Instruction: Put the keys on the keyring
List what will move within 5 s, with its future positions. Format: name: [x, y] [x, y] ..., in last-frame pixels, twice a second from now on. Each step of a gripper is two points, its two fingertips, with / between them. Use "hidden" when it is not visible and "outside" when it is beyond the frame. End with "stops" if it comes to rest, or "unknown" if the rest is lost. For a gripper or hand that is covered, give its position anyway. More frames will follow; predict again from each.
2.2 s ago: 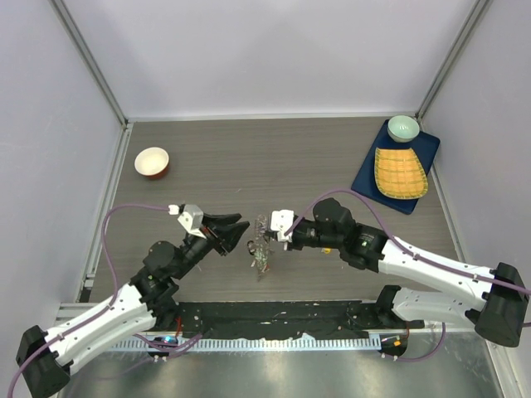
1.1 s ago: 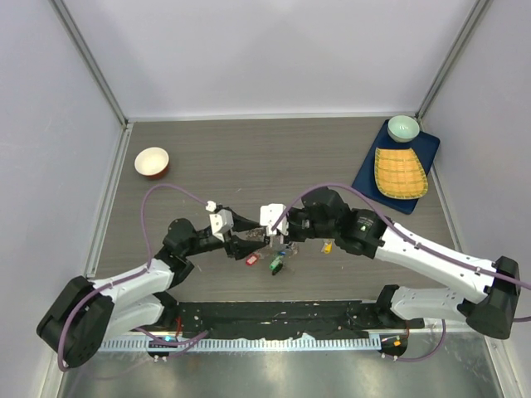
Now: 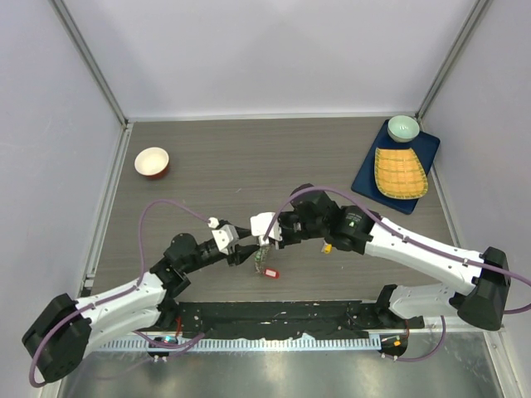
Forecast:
metal keyring disc with tagged keys: [265, 251] [263, 253] [264, 253] [266, 253] [266, 253] [266, 252] [261, 243] [257, 239] [255, 237] [257, 248] [268, 255]
robot's left gripper: [256, 231]/[261, 243] [264, 232]/[266, 243] [266, 239]/[266, 239] [265, 236]/[266, 242] [266, 234]/[267, 243] [268, 237]/[268, 238] [260, 226]/[260, 226] [253, 219]/[253, 219] [249, 216]/[249, 216] [241, 215]/[247, 222] [255, 228]/[261, 240]
robot's right gripper: [267, 232]/[267, 231] [269, 237]/[269, 236] [269, 238]/[269, 237] [273, 236]/[273, 236] [273, 238]/[273, 237] [273, 238]/[273, 238] [271, 233]/[271, 232] [262, 233]/[262, 232] [257, 228]/[257, 227] [267, 234]/[267, 234] [272, 236]/[272, 235]

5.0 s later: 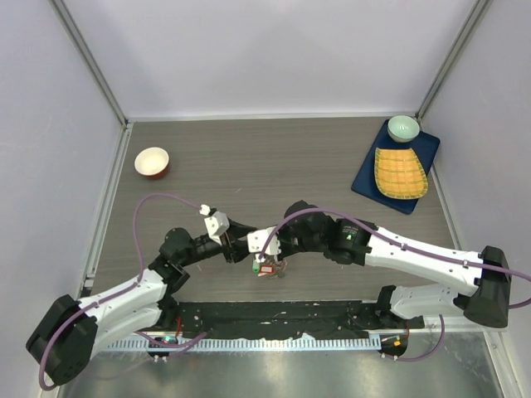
metal keyring disc with tagged keys: [269, 255] [269, 256] [270, 256] [270, 256] [270, 256] [264, 249] [262, 245] [260, 241] [260, 242] [265, 247] [269, 252]
robot's left gripper: [256, 229]/[262, 241] [261, 234]/[264, 244] [263, 233]/[265, 241] [265, 237]/[266, 242] [266, 240]/[266, 240] [257, 231]/[257, 231] [254, 227]/[254, 227] [254, 224]/[255, 224] [244, 217]/[249, 228] [254, 226]/[260, 239] [267, 230]/[268, 242]

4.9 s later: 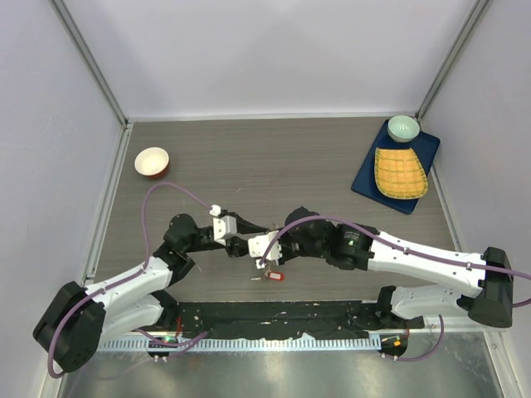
metal keyring disc with tagged keys: [269, 252] [269, 252] [269, 252] [267, 249] [265, 246] [261, 243] [259, 238] [258, 206] [259, 191] [256, 205] [265, 206]
robot's left gripper: [266, 230]/[268, 242] [265, 234]/[266, 246] [268, 234]/[269, 242] [267, 236]/[267, 236] [262, 231]/[262, 231] [259, 228]/[259, 228] [236, 208]/[243, 215] [207, 201]/[230, 214] [187, 203]/[215, 207] [188, 207]/[216, 210] [184, 208]/[210, 204]
robot's right gripper: [274, 237]/[274, 236] [274, 237]/[274, 237] [273, 238]/[273, 237] [274, 236]/[274, 236] [274, 235]/[274, 234] [271, 233]/[271, 232] [263, 219]/[263, 218] [260, 174]/[260, 174] [273, 200]/[274, 200] [256, 225]/[258, 224] [274, 181]/[295, 181]

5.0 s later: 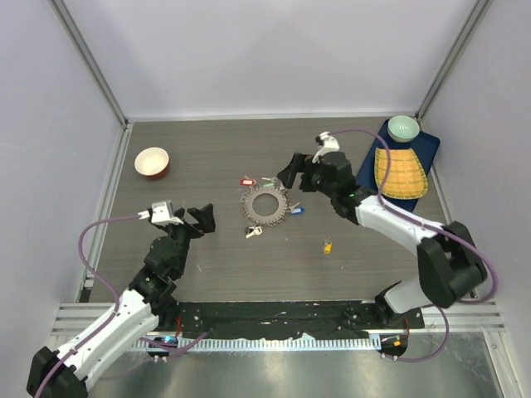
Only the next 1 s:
robot's left gripper: [183, 208]/[209, 203] [170, 208]/[192, 192] [132, 212]/[156, 198]
robot's right gripper: [279, 176]/[302, 176] [349, 174]/[377, 185] [396, 186]/[427, 200]

